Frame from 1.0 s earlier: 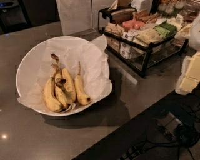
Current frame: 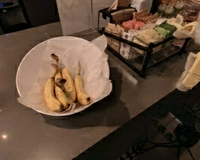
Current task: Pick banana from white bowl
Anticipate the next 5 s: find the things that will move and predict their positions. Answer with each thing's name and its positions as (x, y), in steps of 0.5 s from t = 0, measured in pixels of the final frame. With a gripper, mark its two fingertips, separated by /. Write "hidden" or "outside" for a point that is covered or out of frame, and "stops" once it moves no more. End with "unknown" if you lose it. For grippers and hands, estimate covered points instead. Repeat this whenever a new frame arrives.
robot gripper: (174, 35)/(180, 88) (156, 24)/(172, 79) (135, 12)/(159, 72) (109, 20)/(138, 79) (83, 33)/(116, 88) (61, 36)/(102, 92) (50, 39)/(95, 94) (48, 44)/(92, 98) (52, 53)/(91, 105) (48, 61)/(85, 108) (43, 68)/(79, 110)

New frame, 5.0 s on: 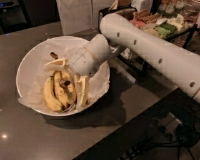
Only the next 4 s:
yellow banana with thick stem: (69, 87) (68, 87) (66, 86) (64, 82) (64, 78) (60, 73) (53, 67) (62, 70) (70, 74)
slim yellow banana: (81, 88) (80, 89) (80, 89) (78, 87) (76, 87) stops
curved yellow banana: (51, 92) (51, 92) (51, 91) (50, 88) stops
spotted yellow banana: (59, 85) (59, 84) (59, 84) (58, 80) (58, 79) stops
robot gripper: (43, 68)/(79, 110) (43, 74)/(74, 111) (46, 85)/(65, 107) (50, 90)/(58, 100) (51, 91)/(53, 94) (46, 86)/(49, 91) (37, 82)/(42, 88) (45, 87)/(48, 91) (52, 91)/(55, 95)

